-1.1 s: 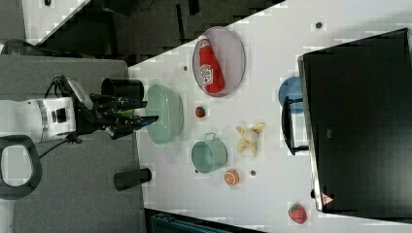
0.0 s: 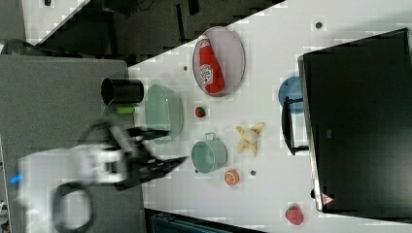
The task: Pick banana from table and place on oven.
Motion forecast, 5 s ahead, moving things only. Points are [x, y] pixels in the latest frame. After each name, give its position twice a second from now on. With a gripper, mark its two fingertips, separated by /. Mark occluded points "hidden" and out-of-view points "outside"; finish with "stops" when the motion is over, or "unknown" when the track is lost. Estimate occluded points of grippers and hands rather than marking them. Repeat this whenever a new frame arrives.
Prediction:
plush peeled banana: [250, 138] [250, 139] [250, 140] [247, 141] [220, 142] [192, 143] [146, 130] [241, 137] [328, 150] [357, 164] [358, 160]
black robot gripper: [171, 132]/[188, 157] [198, 132]/[212, 152] [226, 132]/[236, 148] [246, 133]/[254, 143] [218, 132]/[226, 141] [189, 131]/[198, 139] [143, 118]/[154, 128] [237, 125]/[247, 138] [323, 138]/[334, 152] [333, 145]/[350, 159] [283, 124]/[305, 140]

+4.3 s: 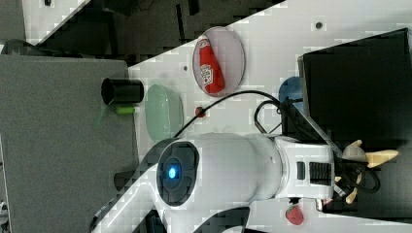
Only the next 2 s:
plush peeled banana: [357, 165] [358, 161] [359, 158] stops
black robot gripper: [351, 153]/[366, 165] [301, 131]/[321, 147] [252, 110]/[277, 128] [188, 111]/[211, 131] [114, 127]/[131, 149]

